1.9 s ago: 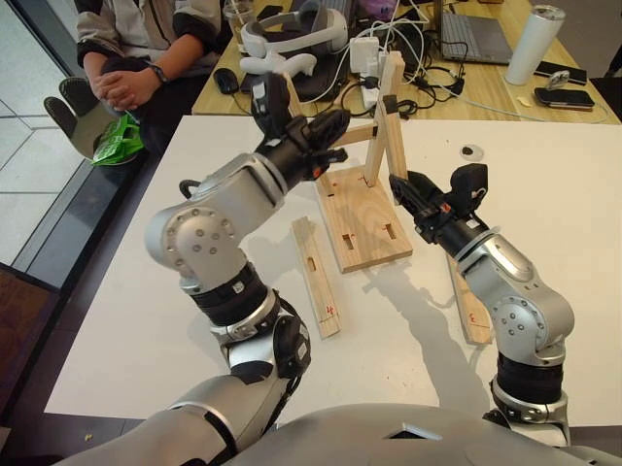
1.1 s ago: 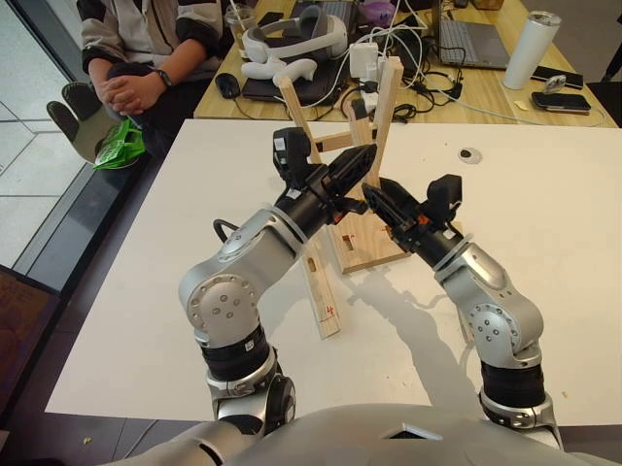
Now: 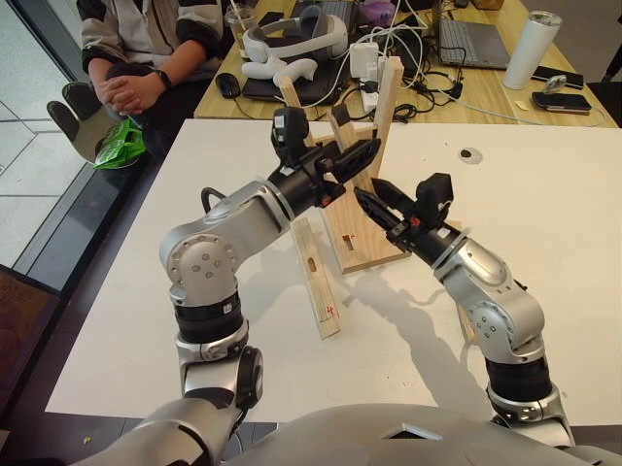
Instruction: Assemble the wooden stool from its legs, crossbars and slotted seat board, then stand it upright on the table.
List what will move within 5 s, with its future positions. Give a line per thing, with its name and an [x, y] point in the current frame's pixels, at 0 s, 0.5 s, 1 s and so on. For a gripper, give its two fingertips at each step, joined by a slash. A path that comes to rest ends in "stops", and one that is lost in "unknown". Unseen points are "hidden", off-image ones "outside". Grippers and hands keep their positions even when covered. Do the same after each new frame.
short wooden crossbar with black ends: [357, 161] [359, 166] [361, 174] [304, 158] [276, 209] [281, 233] [299, 234] [276, 217] [282, 208] [310, 200] [338, 191]
wooden leg marked 4: [316, 278] [316, 278] [316, 278] [316, 278] [316, 278] [316, 278] [308, 266] [294, 251] [293, 250] [296, 250] [300, 250]
left gripper: [369, 140]/[380, 141] [370, 155]/[379, 158] [372, 163]/[380, 167] [312, 149]/[321, 152] [275, 202]/[285, 203] [276, 224]/[287, 224] [295, 227]/[307, 227] [272, 209]/[283, 208] [279, 198]/[291, 198] [310, 188]/[322, 190] [342, 179]/[352, 181]
right gripper: [355, 187]/[372, 179] [357, 195]/[373, 183] [362, 201]/[378, 187] [387, 176]/[416, 161] [410, 174]/[442, 167] [404, 181]/[437, 179] [403, 183]/[435, 183] [401, 179]/[433, 179] [385, 187]/[418, 179] [360, 202]/[396, 180] [335, 216]/[374, 181]

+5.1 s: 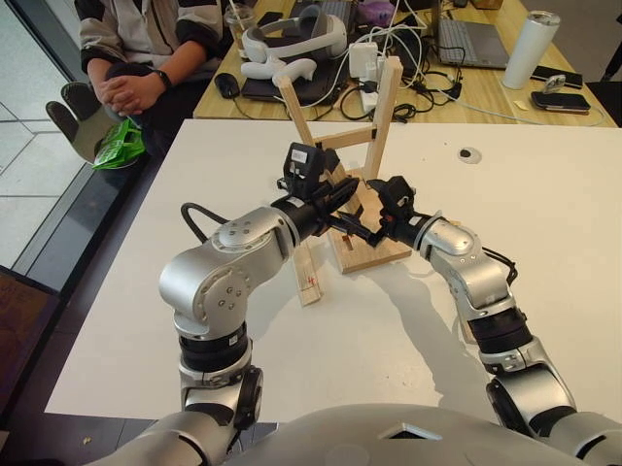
short wooden crossbar with black ends: [343, 189] [321, 203] [299, 216] [279, 225] [265, 219] [262, 221] [280, 212] [285, 224] [283, 225] [258, 224] [265, 217]
wooden leg marked 4: [300, 250] [300, 250] [300, 250] [300, 250] [300, 250] [300, 250] [300, 251] [300, 253] [299, 253] [274, 253] [278, 245]
left gripper: [348, 177]/[359, 180] [322, 192]/[333, 195] [296, 208]/[308, 209] [273, 218]/[286, 219] [262, 213]/[275, 213] [259, 216]/[272, 216] [276, 203]/[289, 204] [279, 217]/[292, 218] [278, 218]/[291, 219] [252, 220]/[263, 219] [260, 212]/[272, 213]
right gripper: [330, 219]/[369, 182] [367, 194]/[410, 173] [403, 169]/[450, 164] [433, 149]/[482, 156] [432, 146]/[482, 153] [427, 150]/[477, 156] [427, 150]/[476, 156] [427, 150]/[476, 156] [428, 150]/[477, 155] [429, 150]/[478, 155] [419, 154]/[467, 158]

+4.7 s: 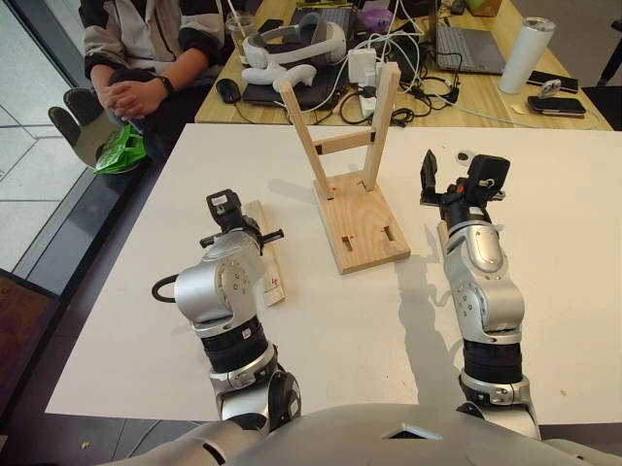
short wooden crossbar with black ends: [248, 223] [276, 213] [299, 202] [298, 191] [291, 193] [291, 192] [291, 192] [288, 190] [287, 189] [295, 192] [295, 192]
wooden leg marked 4: [264, 252] [287, 240] [305, 228] [303, 219] [293, 223] stops
slotted seat board with two legs and crossbar attached: [356, 189] [366, 188] [374, 187] stops
left gripper: [241, 220]/[253, 218] [272, 207]/[285, 209] [298, 194]/[311, 199] [299, 184]/[312, 190] [285, 180]/[300, 188] [264, 140]/[287, 164] [242, 101]/[275, 139] [223, 69]/[269, 91] [233, 22]/[280, 30] [263, 100]/[302, 106] [289, 134]/[321, 142]
right gripper: [430, 149]/[478, 155] [411, 157]/[460, 160] [396, 163]/[445, 163] [393, 163]/[441, 162] [392, 164]/[440, 163] [393, 165]/[441, 164] [394, 166]/[442, 165] [400, 155]/[450, 155] [396, 153]/[447, 153] [391, 159]/[441, 158] [392, 161]/[441, 160]

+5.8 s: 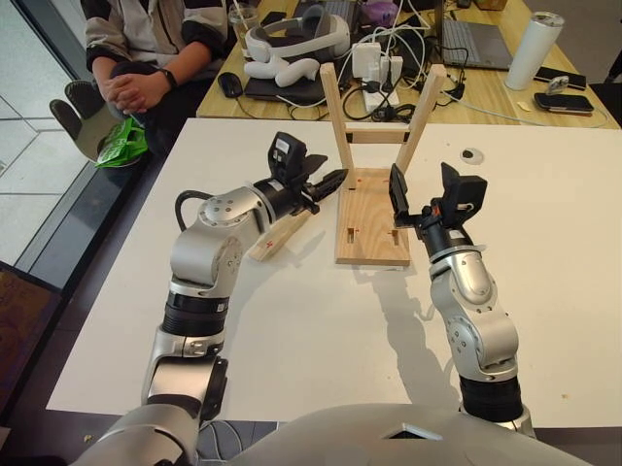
short wooden crossbar with black ends: [294, 191] [279, 192] [264, 192] [253, 192] [253, 193] [224, 158] [195, 122] hidden [313, 10] [324, 30] [321, 44]
wooden leg marked 4: [293, 219] [287, 216] [281, 212] [277, 209] [277, 208] [258, 176] [201, 91] [217, 23] [337, 56] [356, 82] [358, 92]
left gripper: [327, 157]/[348, 171] [302, 177]/[321, 189] [277, 197]/[293, 206] [258, 214]/[271, 221] [258, 214]/[271, 222] [238, 190]/[250, 198] [187, 100]/[204, 108] [197, 26]/[219, 41] [293, 81]/[307, 103] [311, 108]/[323, 129] [311, 115]/[324, 136]
right gripper: [394, 163]/[442, 162] [395, 167]/[443, 166] [396, 171]/[444, 170] [396, 173]/[444, 172] [396, 172]/[443, 171] [397, 169]/[446, 168] [410, 113]/[448, 116] [441, 19]/[447, 24] [454, 0]/[441, 14] [433, 7]/[432, 38] [423, 24]/[430, 47]

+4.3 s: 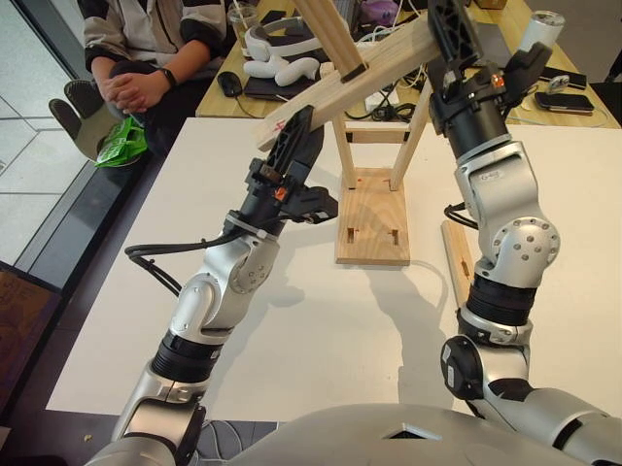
short wooden crossbar with black ends: [326, 24] [323, 38] [320, 53] [332, 88] [368, 154] [384, 199] [387, 215] [392, 216] [392, 220] [381, 208] [371, 197]
wooden leg marked 4: [356, 78] [358, 88] [359, 98] [377, 122] [418, 168] [437, 199] [442, 206] [446, 202] [446, 209] [428, 192] [417, 180]
slotted seat board with two legs and crossbar attached: [374, 185] [374, 185] [374, 185] [374, 185] [374, 185] [374, 185] [377, 187] [379, 186] [378, 188] [363, 185] [353, 177]
left gripper: [311, 106]/[323, 126] [311, 112]/[324, 133] [311, 119]/[325, 140] [284, 142]/[311, 160] [217, 190]/[273, 197] [155, 177]/[226, 178] [122, 155]/[198, 151] [115, 164]/[193, 157] [120, 165]/[197, 159] [124, 173]/[200, 165] [127, 175]/[205, 166]
right gripper: [437, 0]/[432, 34] [427, 17]/[431, 43] [416, 34]/[429, 53] [420, 66]/[440, 81] [445, 123]/[471, 138] [452, 163]/[485, 175] [447, 175]/[485, 182] [448, 170]/[484, 174] [449, 178]/[485, 182] [427, 162]/[460, 159] [416, 139]/[450, 136]

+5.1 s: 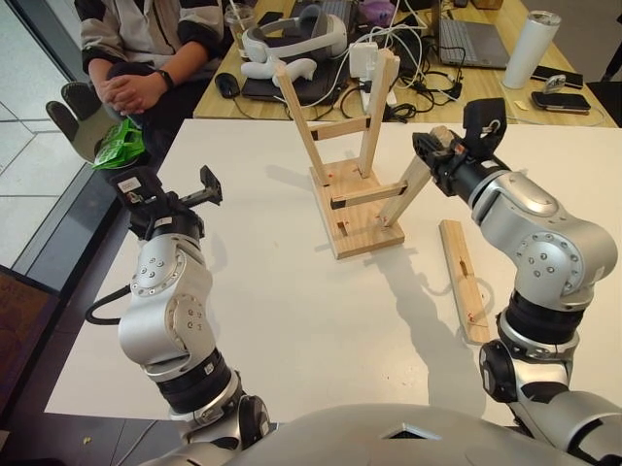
short wooden crossbar with black ends: [369, 195] [370, 192] [366, 193] [360, 181] stops
wooden leg marked 3: [466, 282] [466, 282] [466, 282] [466, 282] [466, 282] [466, 282] [463, 281] [455, 274] [465, 193] [463, 61] [401, 0]
slotted seat board with two legs and crossbar attached: [351, 176] [351, 176] [361, 176] [365, 168] stops
left gripper: [128, 175]/[206, 166] [132, 170]/[209, 164] [154, 153]/[217, 156] [180, 163]/[253, 154] [207, 190]/[273, 184] [204, 181]/[271, 176] [200, 173]/[268, 167] [195, 169]/[263, 162] [166, 138]/[242, 132] [156, 66]/[240, 62] [228, 0]/[306, 0]
right gripper: [414, 135]/[449, 132] [462, 0]/[491, 0] [398, 99]/[431, 96] [417, 16]/[459, 18] [425, 277]/[465, 274] [439, 275]/[483, 275] [440, 283]/[477, 283] [440, 283]/[470, 283] [452, 216]/[484, 213] [443, 95]/[486, 86] [379, 27]/[431, 6]

